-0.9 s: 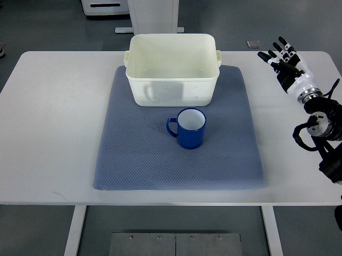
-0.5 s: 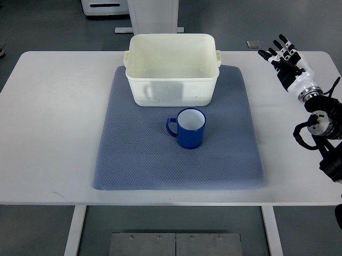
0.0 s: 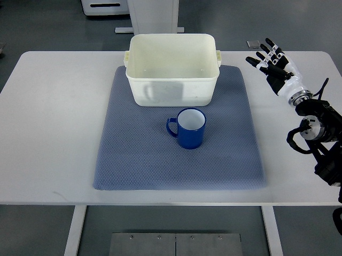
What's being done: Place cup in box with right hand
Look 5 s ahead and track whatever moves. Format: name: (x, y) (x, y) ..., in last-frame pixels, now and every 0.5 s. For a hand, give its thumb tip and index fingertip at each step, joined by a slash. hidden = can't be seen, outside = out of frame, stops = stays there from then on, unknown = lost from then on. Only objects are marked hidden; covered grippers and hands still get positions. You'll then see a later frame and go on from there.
right robot hand: (247, 59)/(266, 39) (243, 59)/(262, 39) (241, 59)/(261, 39) (242, 57)/(261, 37) (232, 49)/(249, 24) (215, 53)/(225, 18) (195, 83)/(191, 33) (184, 107)/(172, 55) (183, 121)/(172, 72) (182, 130)/(173, 83) (177, 138)/(170, 92)

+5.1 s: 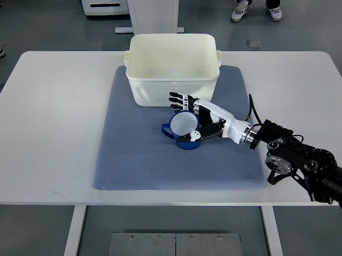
blue cup: (184, 130) (187, 130) (185, 133) (192, 121) (211, 71) (196, 48) (190, 42) (191, 47) (191, 51) (191, 64) (191, 77)
right robot hand: (176, 140)/(170, 94) (177, 143)/(173, 99) (175, 145)/(169, 118) (182, 130)/(176, 106) (200, 82)/(192, 53) (182, 55)/(180, 29) (174, 48)/(177, 22) (175, 54)/(179, 25) (175, 59)/(181, 29) (186, 55)/(196, 20) (199, 50)/(214, 9)

